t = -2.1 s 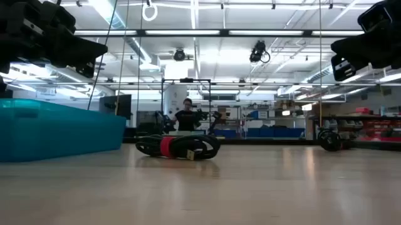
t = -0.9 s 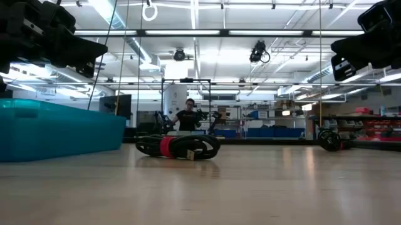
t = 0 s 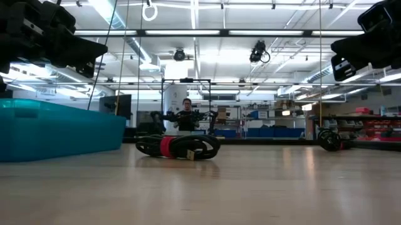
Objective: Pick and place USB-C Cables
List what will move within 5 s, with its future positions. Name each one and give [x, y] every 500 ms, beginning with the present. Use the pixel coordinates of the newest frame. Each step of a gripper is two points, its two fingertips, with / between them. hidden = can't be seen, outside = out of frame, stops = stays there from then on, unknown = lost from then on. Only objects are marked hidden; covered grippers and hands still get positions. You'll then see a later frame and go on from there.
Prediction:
black cable bundle with red strap: [331, 140] [331, 140] [331, 140] [331, 140] [331, 140] [331, 140] [331, 140] [331, 140] [331, 140] [327, 141] [322, 142]
robot's left gripper: [107, 50]/[106, 50] [107, 50]/[106, 50] [107, 50]/[106, 50] [108, 34]/[107, 34] [112, 43]/[111, 41] [118, 53]/[114, 42] [115, 57]/[112, 47] stops
robot's right gripper: [332, 47]/[330, 48] [332, 47]/[330, 48] [332, 47]/[330, 48] [331, 23]/[329, 24] [321, 4]/[320, 7] [282, 16]/[282, 23] [330, 83]/[321, 83] [348, 121]/[333, 121] [365, 137]/[343, 135] [349, 148]/[329, 143] [328, 137]/[312, 132]

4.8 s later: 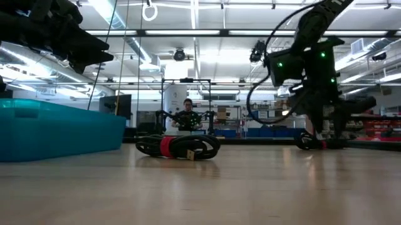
black cable bundle with red strap: [322, 142] [322, 142] [323, 143] [216, 59] [183, 41] [151, 22] [126, 9] [132, 20] [127, 48] [78, 82] hidden
robot's left gripper: [113, 58]/[109, 49] [113, 60]/[109, 50] [113, 60]/[109, 51] [116, 39]/[110, 27] [119, 14]/outside [131, 21]/[121, 5] [131, 23]/[127, 17] [132, 57]/[132, 56] [106, 65]/[106, 64] [43, 81]/[44, 80] [2, 87]/[4, 86]
robot's right gripper: [338, 136]/[320, 132] [335, 148]/[320, 143] [323, 149]/[320, 148] [208, 57]/[207, 58] outside outside outside outside/[127, 1] [179, 13]/[178, 29] [230, 54]/[225, 60] [244, 79]/[237, 83]

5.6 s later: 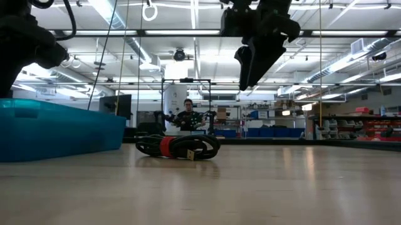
black cable bundle with red strap: [178, 147] [178, 147] [178, 147] [178, 147] [170, 118] [161, 75] [157, 53] [154, 51] [129, 70] [83, 82] [43, 100]
robot's left gripper: outside [77, 67]/[76, 58] [130, 23]/[125, 15] [131, 21]/[126, 12] [127, 17]/[121, 7] [122, 24]/[112, 11] [137, 55]/[127, 48] [137, 55]/[133, 51] [112, 71]/[111, 71] [61, 74]/[61, 74] [22, 108]/[24, 108]
robot's right gripper: [250, 85]/[241, 89] [229, 80]/[217, 86] [210, 131]/[203, 128] [200, 146]/[199, 141] [195, 134]/[195, 133] [188, 76]/[188, 76] [180, 61]/[180, 61] [179, 61]/[179, 61] [187, 68]/[186, 68] [218, 91]/[216, 90] [235, 101]/[233, 100]

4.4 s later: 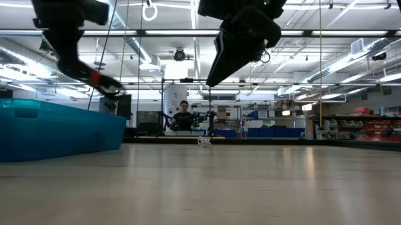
black cable bundle with red strap: [93, 77] [43, 100] hidden hidden hidden hidden hidden hidden hidden hidden hidden
black cable bundle: hidden hidden hidden hidden hidden hidden hidden hidden hidden [248, 54] [186, 34]
robot's left gripper: [75, 74]/[75, 74] [22, 96]/[23, 97] [33, 108]/[34, 106] [41, 102]/[40, 100] [141, 21]/[136, 18] [163, 11]/[157, 9] outside outside outside [170, 3]/outside [170, 1]/outside
robot's right gripper: [211, 87]/[209, 86] [235, 101]/[233, 99] [231, 104]/[230, 101] [277, 114]/[272, 111] outside/[388, 110] outside outside outside outside [245, 69]/[243, 68] [183, 41]/[183, 41]

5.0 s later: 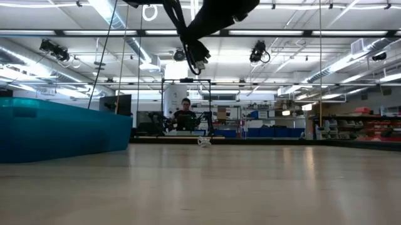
black cable bundle: [186, 34] [181, 32] [173, 33] [118, 41] [67, 91] hidden hidden hidden hidden hidden hidden
robot's left gripper: [170, 1]/outside [177, 14]/[170, 6] [173, 22]/[172, 21] [122, 36]/[122, 35] [51, 86]/[51, 85] [48, 108]/[45, 107] [129, 52]/[127, 49] outside outside outside outside
robot's right gripper: [183, 41]/[183, 41] [170, 31]/[171, 31] [171, 37]/[173, 37] [187, 65]/[188, 63] [193, 79]/[195, 77] [192, 87]/[195, 89] [200, 92]/[206, 96] [203, 119]/[210, 122] [197, 139]/[204, 140] [205, 129]/[212, 129] [209, 142]/[216, 141]

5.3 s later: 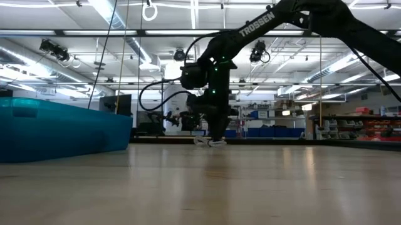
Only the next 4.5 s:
white cable bundle: [210, 142] [180, 77] [167, 1] hidden hidden hidden [23, 46] hidden hidden hidden
robot's left gripper: outside outside outside outside outside [110, 12]/[109, 10] [30, 48]/[29, 45] [16, 77]/[9, 73] [21, 56]/outside outside
robot's right gripper: [216, 141]/[217, 141] [189, 81]/[189, 81] outside outside outside [169, 5]/[170, 9] [180, 8]/[180, 17] outside/[184, 4] [220, 15]/[212, 26] [241, 57]/[232, 62]

